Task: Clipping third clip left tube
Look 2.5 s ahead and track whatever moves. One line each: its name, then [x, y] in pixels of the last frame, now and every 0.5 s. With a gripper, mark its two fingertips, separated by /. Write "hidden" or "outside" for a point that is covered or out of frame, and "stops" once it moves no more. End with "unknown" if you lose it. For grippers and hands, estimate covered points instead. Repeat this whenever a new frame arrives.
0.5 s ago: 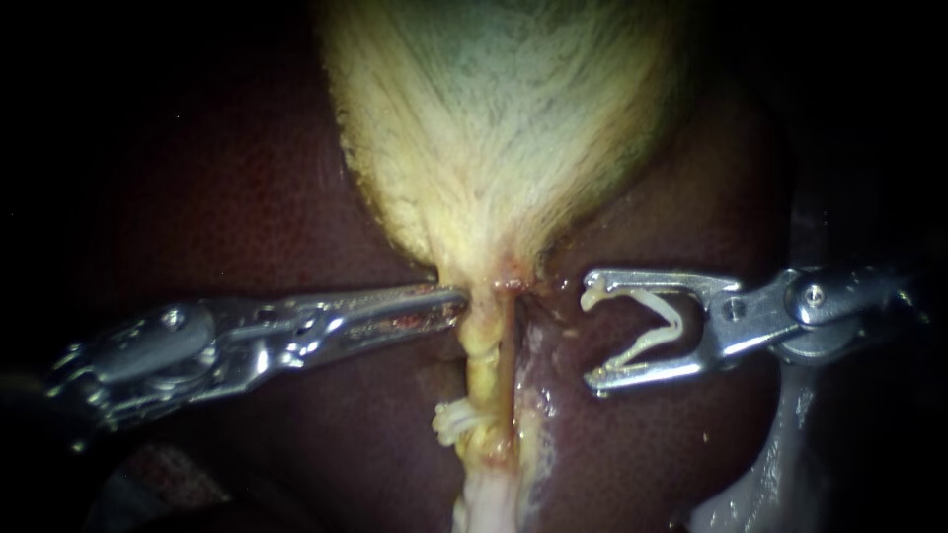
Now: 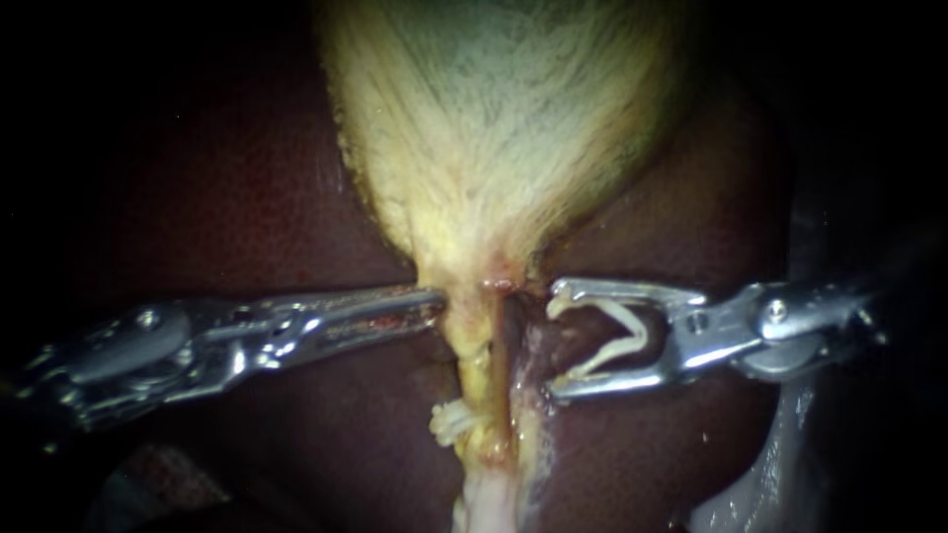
white surgical clip: [600, 339] [523, 364] [495, 376] [461, 411] [457, 382] [450, 366]
yellowish duct tube: [474, 370] [459, 369] stops
left gripper: [441, 298]/[440, 312] [412, 296]/[410, 312] [411, 300]/[409, 315] [422, 296]/[421, 312] [429, 296]/[427, 313] [434, 297]/[431, 315]
right gripper: [552, 289]/[550, 392] [482, 321]/[473, 411] [465, 337]/[447, 417] [422, 378]/[422, 455] [414, 351]/[411, 420] [408, 346]/[402, 389]

